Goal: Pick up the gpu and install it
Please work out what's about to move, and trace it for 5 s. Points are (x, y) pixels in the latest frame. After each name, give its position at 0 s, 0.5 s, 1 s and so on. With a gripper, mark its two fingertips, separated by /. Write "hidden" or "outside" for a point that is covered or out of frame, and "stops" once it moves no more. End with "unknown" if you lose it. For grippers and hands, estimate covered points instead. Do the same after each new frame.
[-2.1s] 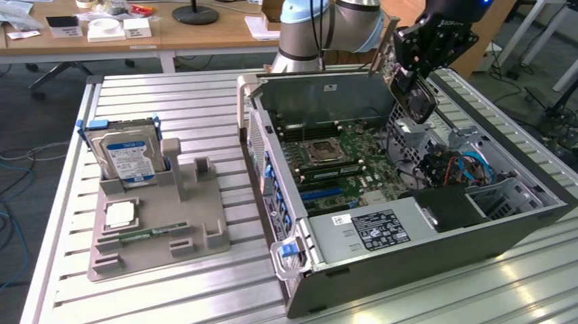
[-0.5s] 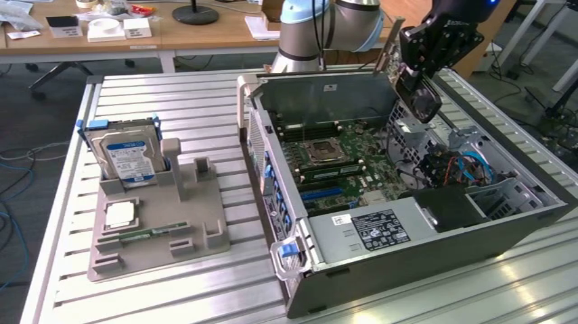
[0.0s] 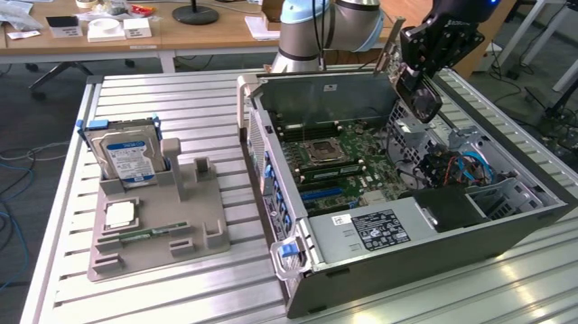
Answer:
graphics card: (411, 80) (414, 80) (419, 80) (422, 80) stops
gripper: (418, 85)/(410, 86) (420, 85)/(412, 86) (426, 85)/(417, 85) (431, 84)/(422, 85) stops

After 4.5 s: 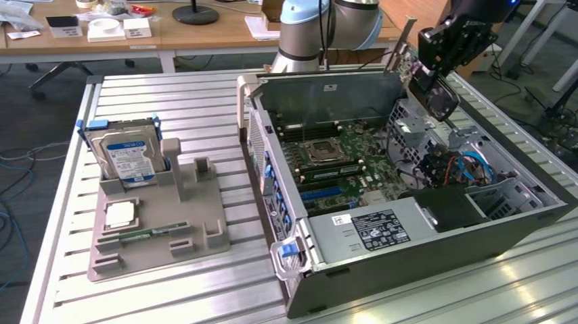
graphics card: (426, 79) (425, 79) (424, 79) (423, 79) (422, 78) (420, 78) (419, 78) (417, 78) stops

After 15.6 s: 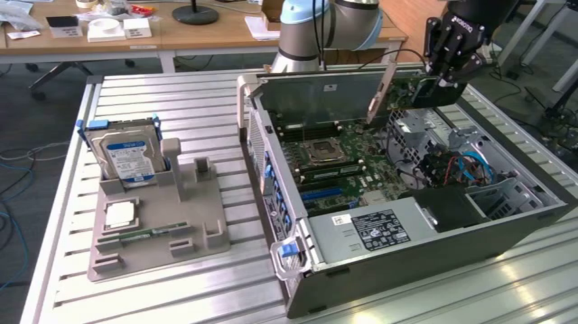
graphics card: (418, 89) (415, 90) (407, 94) (402, 96) (399, 97) (399, 98) (399, 99) stops
gripper: (427, 88)/(433, 94) (425, 88)/(430, 95) (416, 90)/(421, 97) (409, 94)/(414, 100) (409, 94)/(414, 101) (409, 94)/(414, 101) (409, 96)/(414, 103) stops

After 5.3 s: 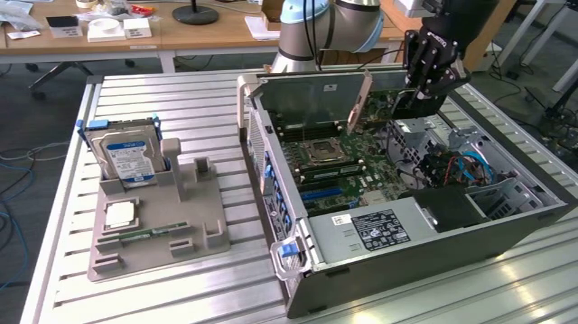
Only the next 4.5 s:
graphics card: (396, 103) (396, 103) (395, 104) (395, 104) (394, 104) (391, 105) (389, 106) (387, 106) (383, 107) (380, 107)
gripper: (407, 100)/(412, 106) (406, 100)/(412, 107) (405, 101)/(410, 108) (405, 102)/(410, 109) (404, 102)/(408, 109) (402, 102)/(407, 109) (400, 103)/(404, 110) (397, 103)/(402, 110) (393, 104)/(398, 110) (389, 105)/(394, 112)

